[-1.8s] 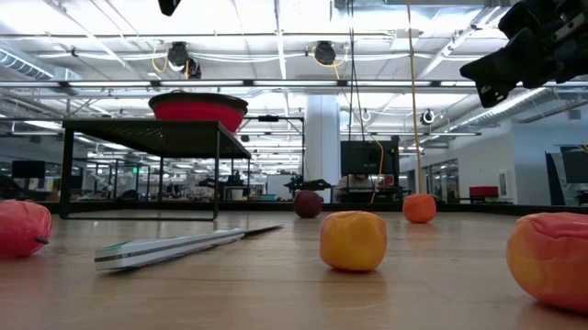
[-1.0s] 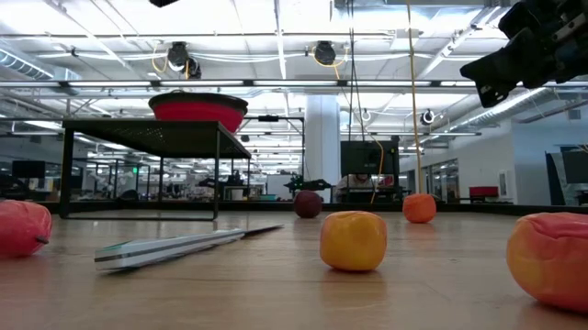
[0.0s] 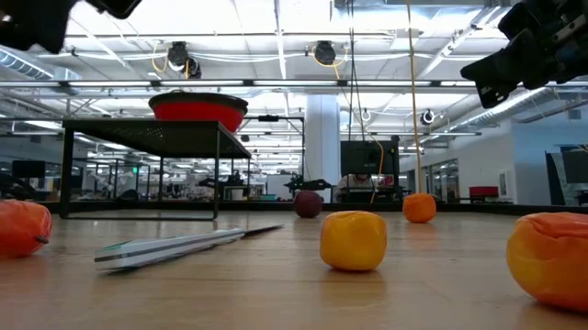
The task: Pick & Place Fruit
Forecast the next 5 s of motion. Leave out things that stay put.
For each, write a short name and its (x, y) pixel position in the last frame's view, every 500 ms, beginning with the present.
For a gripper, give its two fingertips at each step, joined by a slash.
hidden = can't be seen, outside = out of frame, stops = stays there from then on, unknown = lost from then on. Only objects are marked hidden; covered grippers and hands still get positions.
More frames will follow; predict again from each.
robot's left gripper: (47, 49)/(47, 49) outside outside outside outside outside outside outside outside (27, 155)/outside outside

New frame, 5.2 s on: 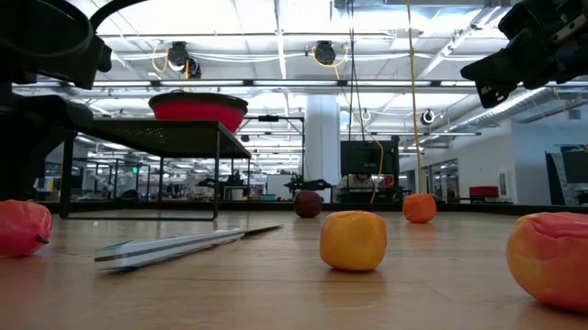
red pear with stem: (18, 228) (18, 228) (71, 227) (97, 226) (113, 226) (120, 226) stops
robot's left gripper: outside outside (4, 210)/outside (84, 58)/(36, 31) outside outside outside outside outside outside outside

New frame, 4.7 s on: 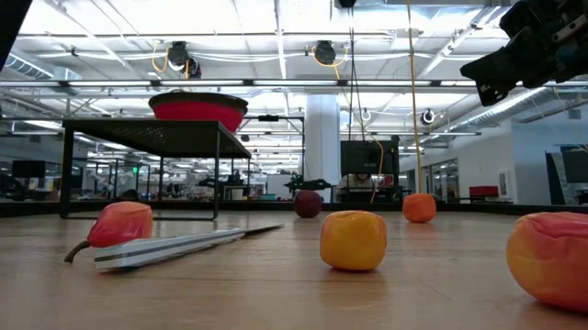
red apple: hidden hidden hidden hidden hidden (305, 59) (278, 64) (244, 72) (220, 85) hidden hidden
robot's left gripper: outside outside outside outside outside (314, 76)/(327, 51) (266, 46)/(278, 34) (232, 69)/(245, 62) (222, 96)/(232, 92) (218, 98)/(226, 95) (222, 113)/(229, 110)

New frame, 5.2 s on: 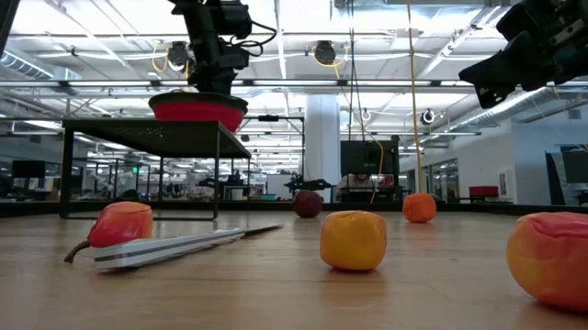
robot's left gripper: (222, 114)/(229, 112) (221, 114)/(227, 112) (222, 114)/(227, 112) (222, 114)/(227, 111) (216, 75)/(224, 72) (222, 24)/(224, 20) outside outside (181, 11)/(181, 11) (152, 17)/(152, 16) (127, 16)/(127, 15)
robot's right gripper: (461, 77)/(461, 77) (461, 77)/(461, 77) (461, 77)/(461, 77) (461, 77)/(461, 77) (461, 77)/(461, 77) (461, 77)/(461, 77) (461, 76)/(461, 76) (461, 76)/(461, 76) (429, 53)/(429, 53) (388, 43)/(388, 43) (341, 54)/(341, 54)

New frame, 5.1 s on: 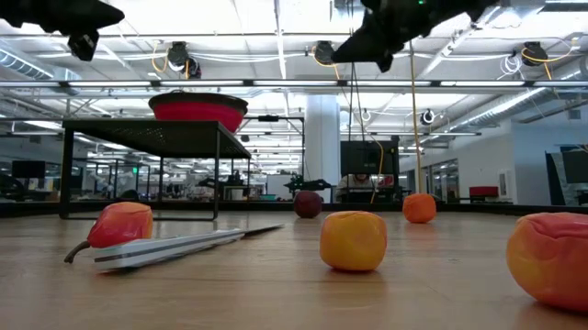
robot's left gripper: (123, 16)/(123, 16) (109, 21)/(108, 20) (108, 18)/(107, 17) (109, 12)/(107, 11) stops
robot's right gripper: (333, 59)/(333, 59) (301, 86)/(301, 86) (304, 110)/(305, 112) (291, 121)/(294, 125) (287, 161)/(293, 165) (293, 169)/(301, 177) (294, 179)/(302, 184) (299, 181)/(303, 188) (300, 180)/(306, 191) (313, 188)/(315, 199) (300, 182)/(301, 186)

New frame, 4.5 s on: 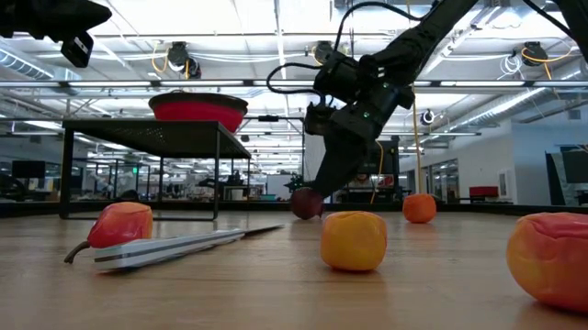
dark red plum: (306, 204) (303, 204) (301, 204) (300, 205) (302, 205) (302, 195) (300, 179) (300, 64) (306, 51) (309, 51) (304, 31)
robot's left gripper: (109, 13)/(107, 11) (109, 13)/(107, 11) (109, 13)/(107, 11) (109, 13)/(107, 11) (109, 13)/(107, 11) (109, 13)/(107, 11) (109, 3)/(108, 1) outside outside outside (294, 9)/outside
robot's right gripper: (313, 188)/(315, 199) (300, 182)/(301, 186) (296, 179)/(294, 184) (298, 203)/(295, 205) (293, 209)/(291, 210) (293, 210)/(293, 211) (288, 180)/(289, 186) (288, 64)/(292, 71) (295, 54)/(298, 54) (299, 60)/(301, 52) (294, 39)/(294, 28)

